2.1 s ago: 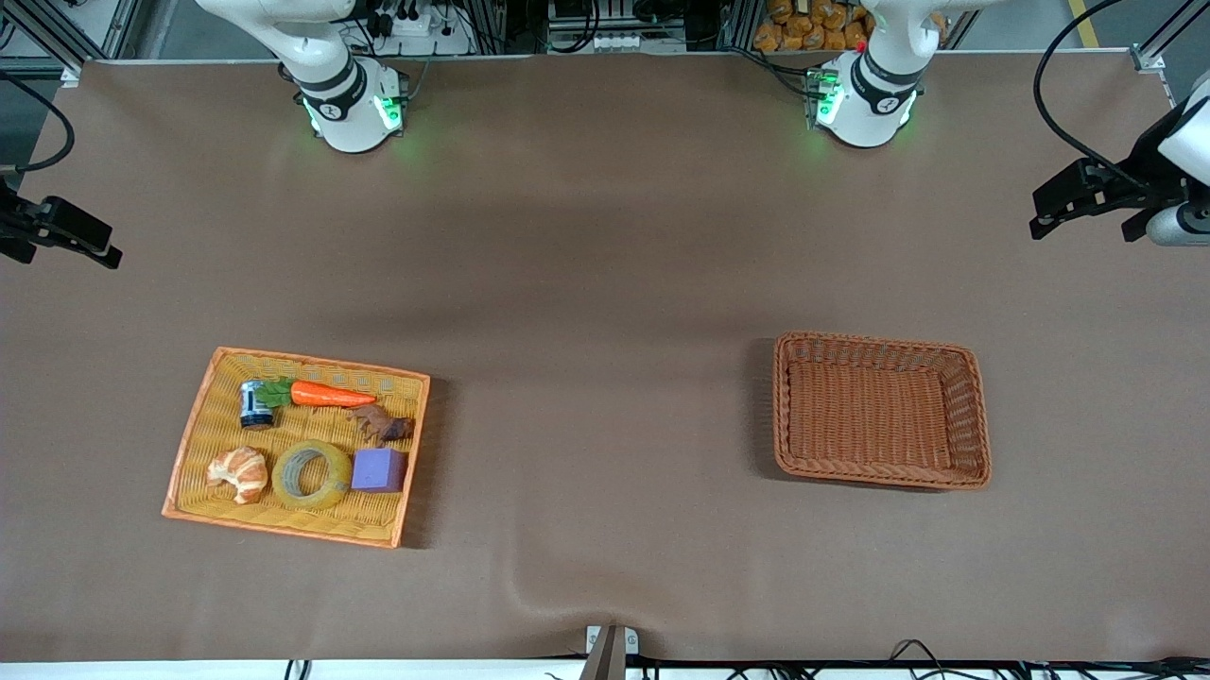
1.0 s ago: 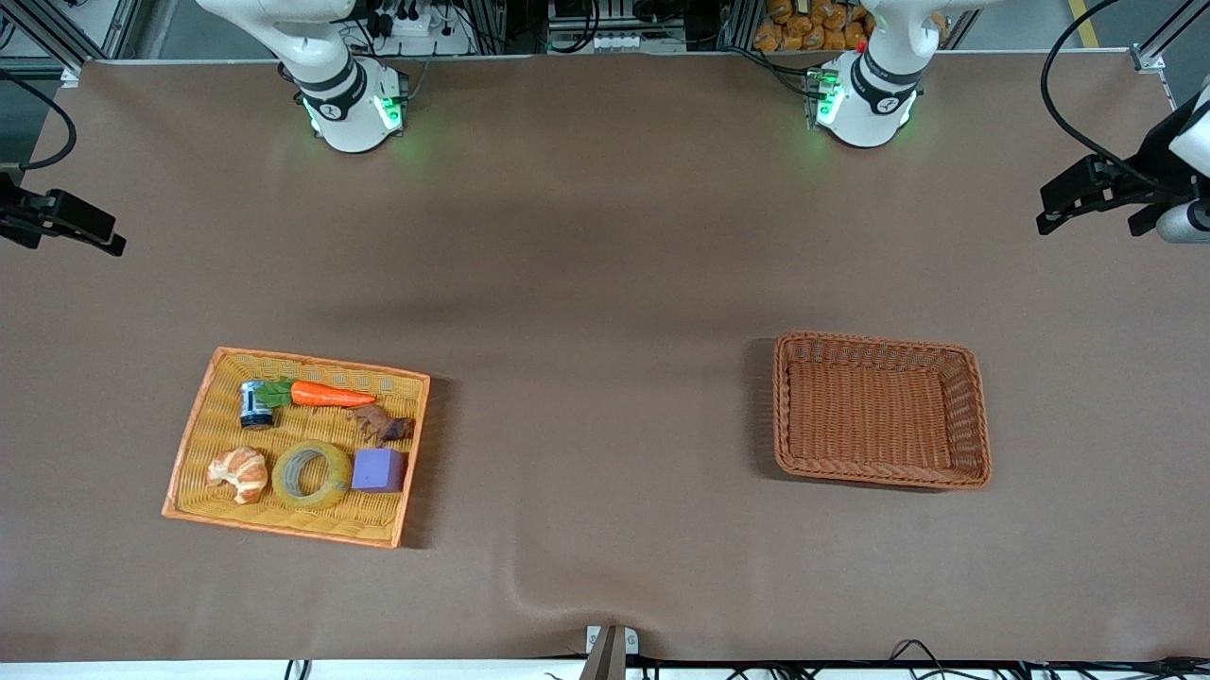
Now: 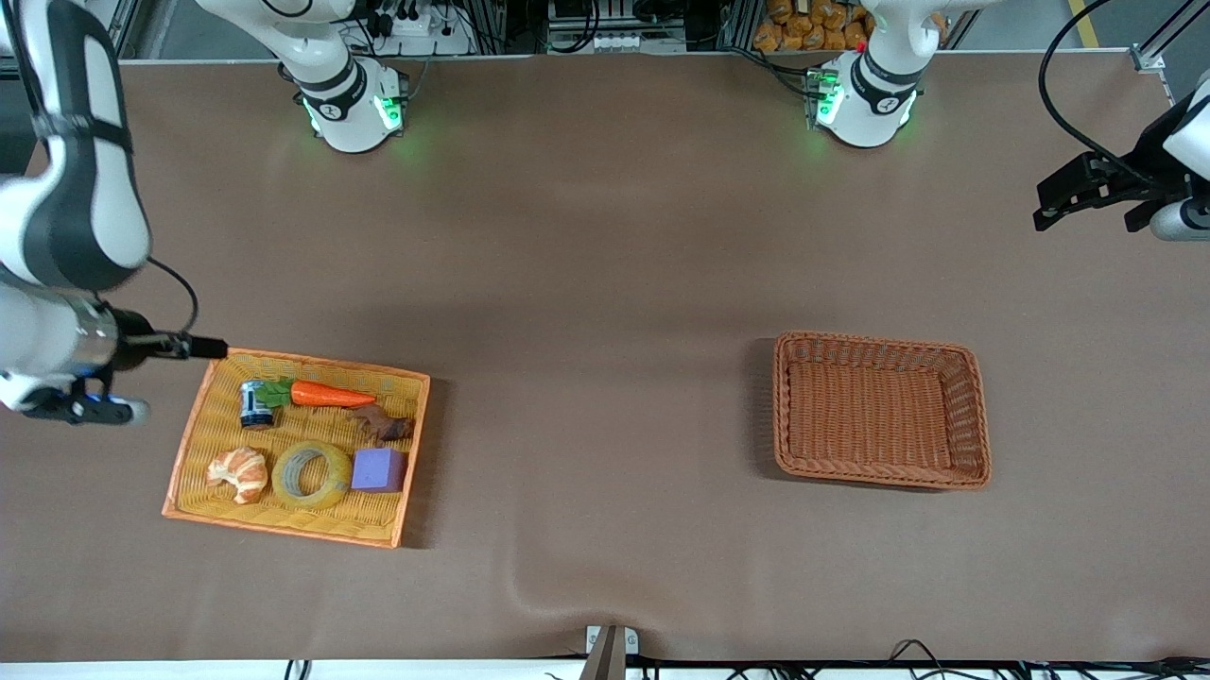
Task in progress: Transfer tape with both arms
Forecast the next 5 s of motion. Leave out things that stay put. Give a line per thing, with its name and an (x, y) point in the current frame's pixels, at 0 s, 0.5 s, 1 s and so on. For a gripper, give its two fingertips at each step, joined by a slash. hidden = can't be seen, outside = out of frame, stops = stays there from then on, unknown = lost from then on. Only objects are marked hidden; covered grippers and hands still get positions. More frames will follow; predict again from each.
yellow tape roll: (312, 476) (312, 476) (312, 476) (313, 476) (307, 472) (269, 451) (385, 449) (501, 453) (568, 452) (580, 451) (580, 451)
robot's left gripper: (1040, 225)/(1124, 224) (1038, 225)/(1122, 225) (1036, 225)/(1119, 225) (1035, 225)/(1118, 225) (1039, 224)/(1123, 224) (1040, 224)/(1124, 223) (1041, 223)/(1125, 223) (1029, 223)/(1113, 224) (954, 235)/(1034, 238) (837, 303)/(907, 300) (648, 364)/(703, 348)
robot's right gripper: (164, 345)/(224, 350) (243, 395)/(292, 414) (266, 437)/(309, 462) (280, 444)/(319, 466) (294, 457)/(304, 463) (237, 435)/(249, 440) (372, 417)/(382, 425) (515, 432)/(522, 441) (559, 421)/(574, 439) (461, 427)/(496, 466) (297, 387)/(348, 412)

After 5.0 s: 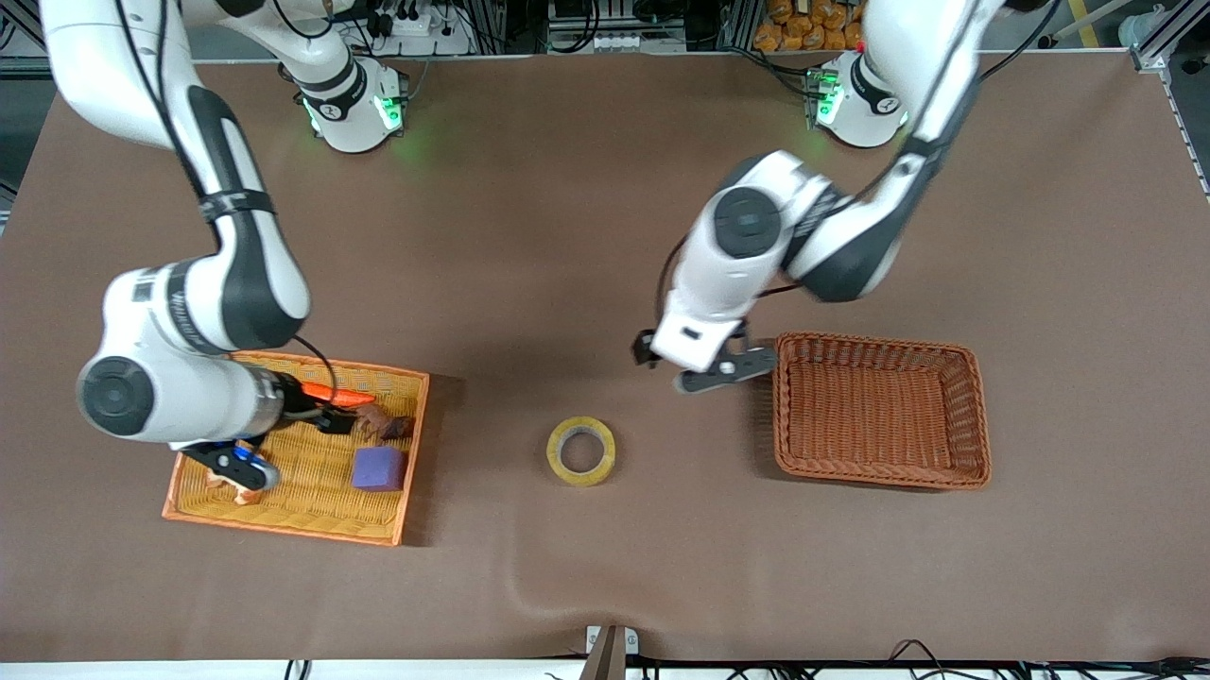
yellow tape roll: (580, 451) (580, 451) (580, 451) (579, 450) (580, 447) (632, 446) (791, 419) (861, 404) (867, 401) stops
robot's left gripper: (656, 362)/(712, 346) (607, 420)/(655, 399) (588, 444)/(632, 422) (580, 441)/(617, 423) (591, 439)/(602, 434) (647, 433)/(659, 426) (830, 406)/(843, 399) (877, 397)/(889, 393) (890, 397)/(902, 392) (931, 403)/(981, 388) (973, 300)/(1049, 284)
robot's right gripper: (304, 390)/(354, 415) (244, 341)/(301, 349) (176, 335)/(239, 324) (157, 292)/(225, 286) (122, 270)/(198, 264) (106, 246)/(186, 241) (110, 245)/(188, 246) (113, 246)/(191, 247) (123, 249)/(200, 250) stops

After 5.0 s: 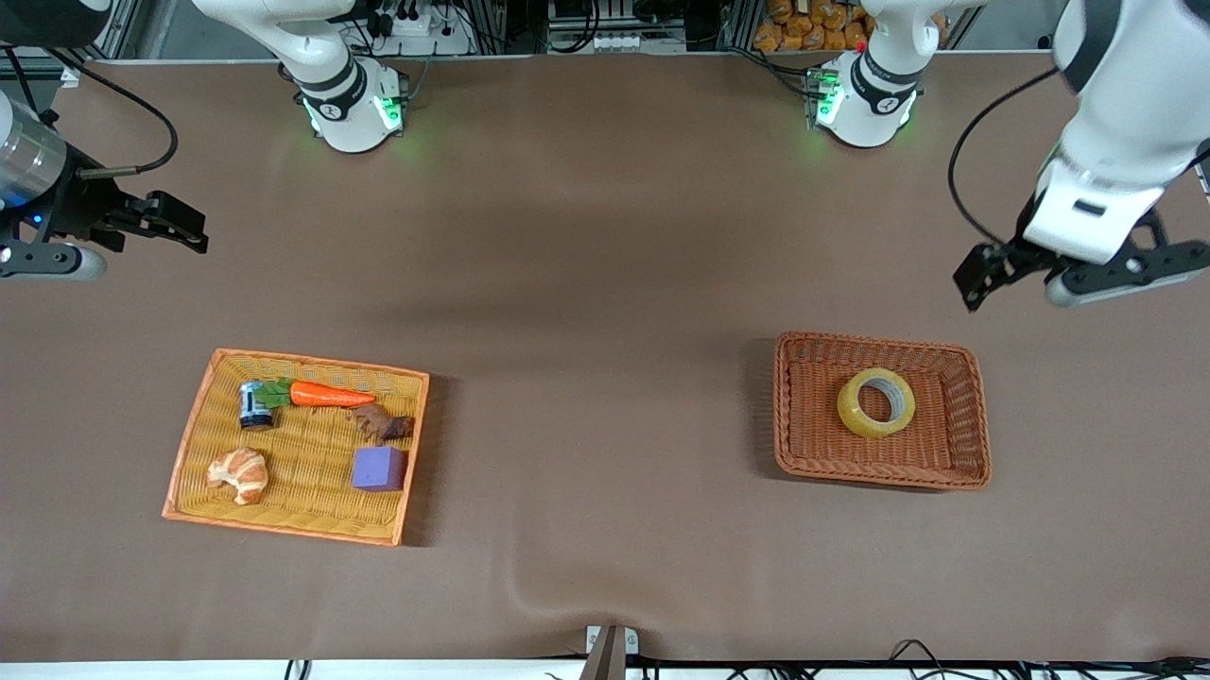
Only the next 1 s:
robot's left gripper: (972, 307)/(1047, 290) (992, 246)/(1072, 240) (989, 276)/(1067, 275)

